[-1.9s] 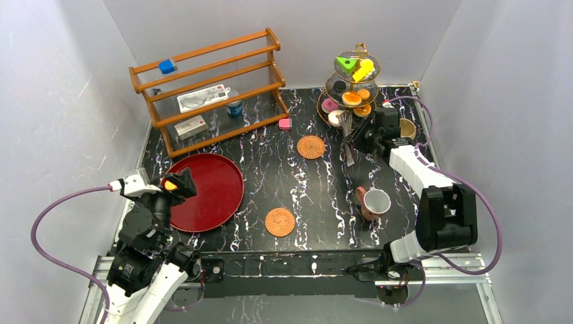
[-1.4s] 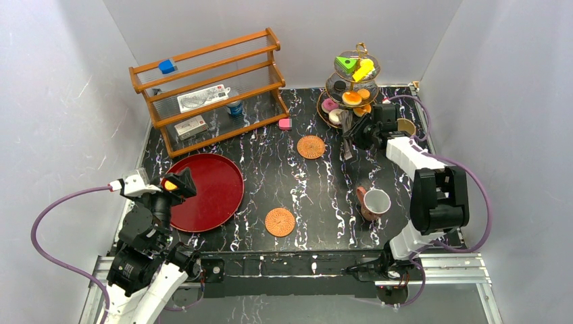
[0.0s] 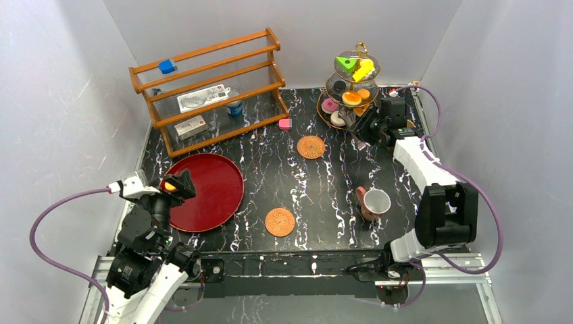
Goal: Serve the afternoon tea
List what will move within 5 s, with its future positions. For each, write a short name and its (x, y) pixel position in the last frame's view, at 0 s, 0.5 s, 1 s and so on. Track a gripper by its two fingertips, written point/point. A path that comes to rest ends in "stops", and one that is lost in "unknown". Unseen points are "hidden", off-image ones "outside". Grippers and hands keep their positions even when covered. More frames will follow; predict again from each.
metal tongs: (355, 130) (335, 141) (312, 153) (276, 163) (237, 172) (218, 179) (207, 185) (204, 186) (207, 186) (222, 182) (254, 161)
small orange pastry: (170, 185) (170, 185) (170, 185) (170, 185) hidden hidden (173, 183) (173, 183) (177, 180) (195, 175) (229, 148)
robot's left gripper: (159, 175)/(187, 167) (160, 175)/(187, 167) (161, 175)/(188, 167) (162, 176)/(189, 168) (151, 169)/(177, 159) (148, 170)/(172, 160) (143, 174)/(167, 164) (139, 176)/(164, 166) (142, 175)/(167, 165) (146, 174)/(174, 165) (161, 176)/(188, 169)
robot's right gripper: (349, 128)/(357, 134) (345, 137)/(353, 142) (307, 156)/(316, 157) (276, 167)/(284, 164) (240, 180)/(246, 171) (212, 183)/(218, 173) (207, 194)/(213, 183) (204, 194)/(209, 184) (206, 193)/(211, 185) (219, 188)/(225, 181) (252, 166)/(259, 161)

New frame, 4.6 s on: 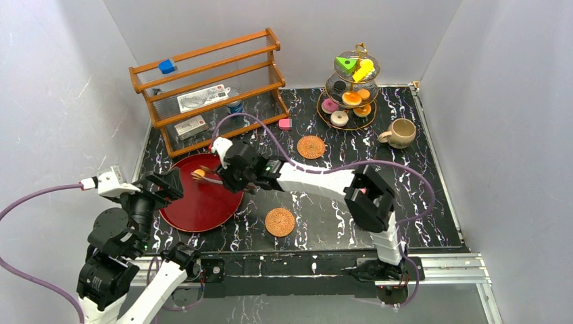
metal tongs: (225, 181) (260, 157) (304, 138) (342, 136) (359, 135) (359, 134) (359, 133) (359, 132) (354, 135) (307, 153) (258, 178)
small orange pastry: (199, 174) (236, 142) (289, 120) (334, 117) hidden hidden hidden hidden hidden (352, 116) (352, 116)
robot's left gripper: (149, 174)/(177, 166) (164, 175)/(193, 168) (183, 172)/(211, 169) (187, 170)/(215, 169) (187, 170)/(215, 169) (186, 170)/(214, 169) (185, 170)/(213, 169) (184, 170)/(212, 168) (184, 170)/(212, 168) (186, 171)/(214, 170) (181, 164)/(209, 158)
robot's right gripper: (225, 186)/(231, 179) (260, 160)/(268, 155) (302, 141)/(313, 138) (341, 144)/(352, 143) (355, 141)/(366, 142) (355, 139)/(365, 140) (354, 134)/(366, 135) (354, 134)/(366, 134) (349, 135)/(360, 136) (303, 157)/(312, 156) (257, 184)/(265, 179)

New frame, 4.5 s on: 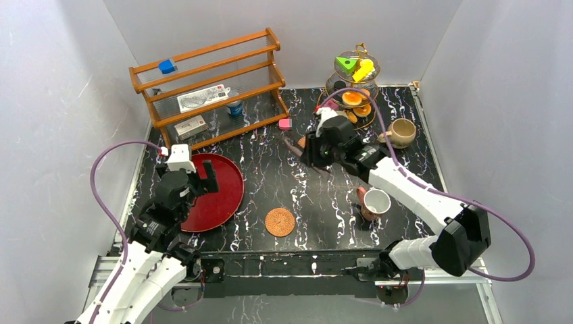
metal tongs: (304, 154) (255, 180) (229, 188) (220, 193) (220, 193) stops
robot's left gripper: (186, 172)/(214, 170) (180, 164)/(208, 158) (177, 166)/(205, 160) (179, 171)/(208, 166) (185, 167)/(213, 164) (187, 162)/(215, 159) (190, 165)/(217, 160) (190, 163)/(217, 158) (192, 161)/(219, 157) (185, 157)/(213, 156) (183, 165)/(212, 164)
robot's right gripper: (300, 159)/(309, 157) (256, 186)/(263, 181) (228, 195)/(235, 187) (223, 204)/(232, 193) (231, 204)/(247, 188) (242, 202)/(255, 189) (256, 224)/(266, 209) (244, 225)/(250, 214) (238, 220)/(245, 210) (266, 198)/(276, 190) (281, 217)/(281, 217)

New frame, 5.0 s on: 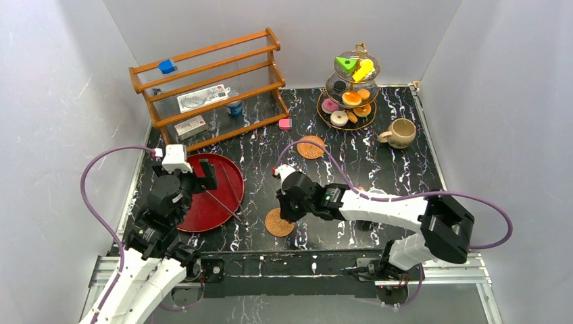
round woven coaster: (280, 222) (279, 221) (285, 211) (305, 191) (334, 173) (344, 157) (347, 154) stops
robot's right gripper: (281, 216)/(281, 216) (280, 223)/(280, 223) (284, 215)/(284, 215) (307, 192)/(307, 192) (336, 174)/(336, 174) (345, 157)/(345, 157) (348, 153)/(351, 154) (364, 134)/(377, 140) (382, 129)/(393, 138) (384, 132)/(393, 140) (385, 136)/(390, 139)

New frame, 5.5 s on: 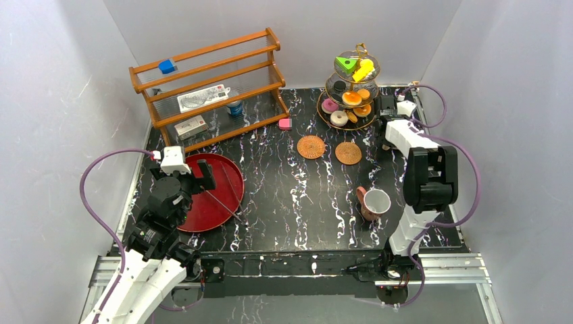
beige mug: (395, 135) (377, 140) (340, 134) (318, 135) (310, 133) (311, 138) (310, 135) (309, 133) (308, 135) (308, 139) (309, 142)
robot's right gripper: (386, 140)/(391, 143) (376, 138)/(381, 140) (340, 137)/(345, 137) (322, 139)/(327, 138) (315, 137)/(320, 136) (315, 143)/(320, 142) (316, 145)/(320, 144) (315, 142)/(319, 140) (312, 140)/(317, 138) (312, 145)/(316, 144) (314, 150)/(326, 146)

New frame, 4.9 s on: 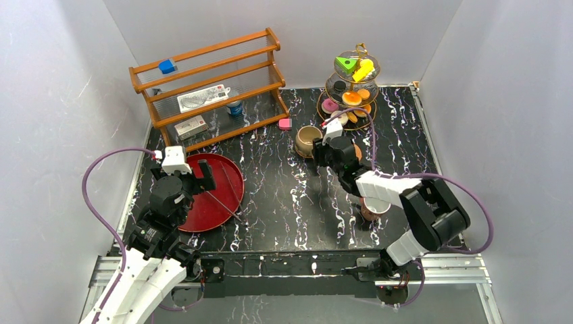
reddish mug with white inside: (374, 203) (374, 203) (374, 203) (374, 203) (374, 203) (374, 203) (379, 207) (384, 208) stops
robot's right gripper: (313, 150)/(324, 147) (328, 150)/(342, 151) (349, 176)/(361, 186) (362, 183)/(371, 194) (354, 178)/(361, 191) (358, 183)/(362, 196) (361, 187)/(365, 202) (367, 184)/(370, 202) (369, 190)/(371, 204) (366, 196)/(369, 209) (375, 182)/(375, 201)

